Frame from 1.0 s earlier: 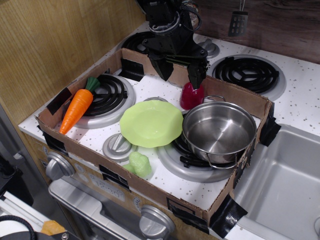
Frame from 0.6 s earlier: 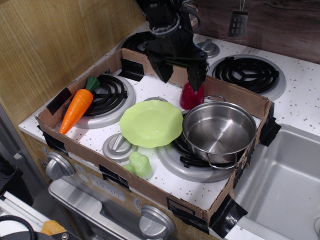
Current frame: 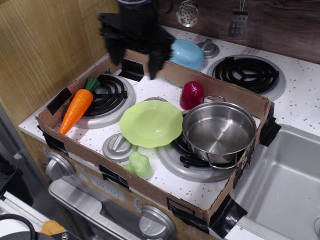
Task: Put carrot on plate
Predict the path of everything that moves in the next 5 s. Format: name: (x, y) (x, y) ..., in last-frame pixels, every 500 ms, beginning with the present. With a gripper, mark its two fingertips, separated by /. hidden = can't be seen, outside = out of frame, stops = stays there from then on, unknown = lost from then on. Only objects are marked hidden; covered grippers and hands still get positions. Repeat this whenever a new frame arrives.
orange toy carrot: (78, 105) (78, 105) (78, 105) (81, 107) (86, 109) (85, 100) (82, 83) (101, 92) (129, 105) (128, 106) (142, 112)
black robot gripper: (117, 65)/(152, 79) (66, 86)/(100, 106) (53, 99)/(86, 117) (67, 105)/(96, 120) (80, 104)/(106, 119) (81, 94)/(103, 106) (76, 78)/(99, 86) (94, 86)/(118, 93) (125, 102)/(147, 110) (121, 104)/(146, 111) (131, 112)/(159, 116)

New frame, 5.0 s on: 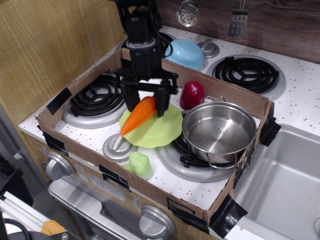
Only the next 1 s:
black robot gripper: (131, 112)/(159, 116) (125, 102)/(159, 107) (119, 76)/(158, 83)

